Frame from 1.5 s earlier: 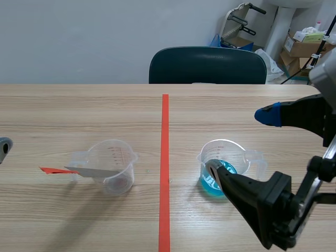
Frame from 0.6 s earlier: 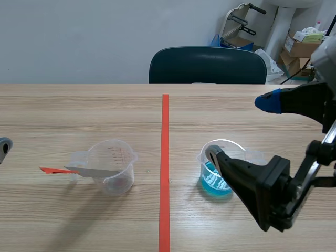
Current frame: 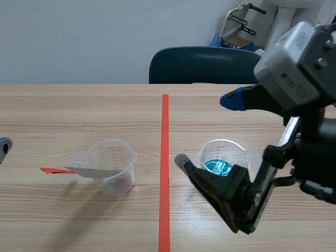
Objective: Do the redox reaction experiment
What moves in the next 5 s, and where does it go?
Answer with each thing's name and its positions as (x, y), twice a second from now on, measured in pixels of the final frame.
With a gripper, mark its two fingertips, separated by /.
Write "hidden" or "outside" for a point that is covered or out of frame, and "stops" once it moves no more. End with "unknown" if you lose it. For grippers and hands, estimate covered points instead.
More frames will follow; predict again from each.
metal strip with red tab: (84, 172) (84, 172) (84, 172) (84, 172) (85, 171) (88, 163) (90, 159) (88, 133) (61, 81) (56, 72) (56, 74)
robot's left gripper: outside/(1, 138) outside outside outside outside outside outside outside outside outside outside
robot's right gripper: (185, 155)/(227, 103) (147, 176)/(181, 121) (87, 193)/(121, 129) (61, 178)/(94, 121) (55, 173)/(84, 125) (66, 152)/(72, 142) (70, 147)/(71, 146) (64, 115)/(65, 114) (38, 39)/(40, 38) (25, 10)/(26, 9) (26, 11)/(27, 10)

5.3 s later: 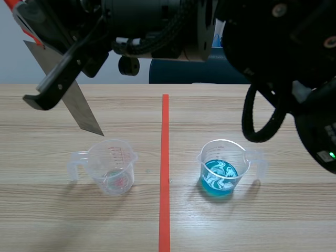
metal strip with red tab: (57, 75) (57, 75) (55, 77) (55, 77) (59, 78) (78, 79) (166, 82) (231, 90) (250, 91) (249, 87) (248, 85)
robot's right gripper: (27, 14)/(29, 13) (27, 14)/(29, 13) (25, 13)/(26, 12) (26, 15)/(28, 14) (27, 15)/(28, 14) (48, 21)/(49, 20) (162, 33)/(162, 32) (253, 45)/(253, 44) (265, 46)/(266, 45) (266, 40)/(266, 39) (266, 36)/(267, 35)

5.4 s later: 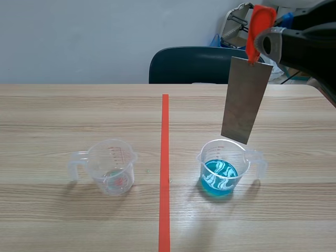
robot's left gripper: outside outside outside outside outside outside outside (19, 140)/(19, 140) (130, 131)/(130, 131) (171, 129)/(171, 129) (191, 128)/(191, 128)
robot's right gripper: (266, 36)/(266, 35) (265, 38)/(266, 36) (265, 38)/(266, 36) (265, 36)/(266, 35) (265, 36)/(266, 35) (265, 36)/(266, 35) (265, 36)/(266, 35) (262, 42)/(263, 41) stops

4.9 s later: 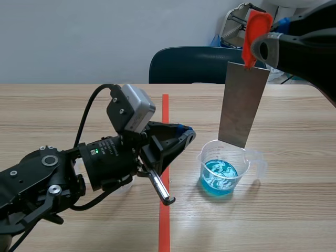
robot's left gripper: (189, 133)/(189, 133) (193, 120)/(193, 120) (192, 120)/(192, 120) (169, 129)/(169, 129) (146, 146)/(146, 146) (138, 154)/(144, 162) (130, 142)/(158, 196) stops

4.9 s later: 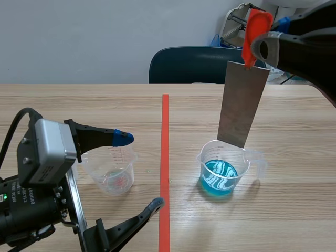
metal strip with red tab: (244, 87) (244, 87) (244, 88) (243, 92) (243, 110) (234, 126) (229, 138) (225, 147) stops
robot's right gripper: (263, 40)/(263, 39) (263, 40)/(263, 39) (262, 41)/(263, 40) (262, 44)/(263, 43) (263, 72)/(263, 72) (241, 98)/(242, 97) (230, 122)/(230, 121) stops

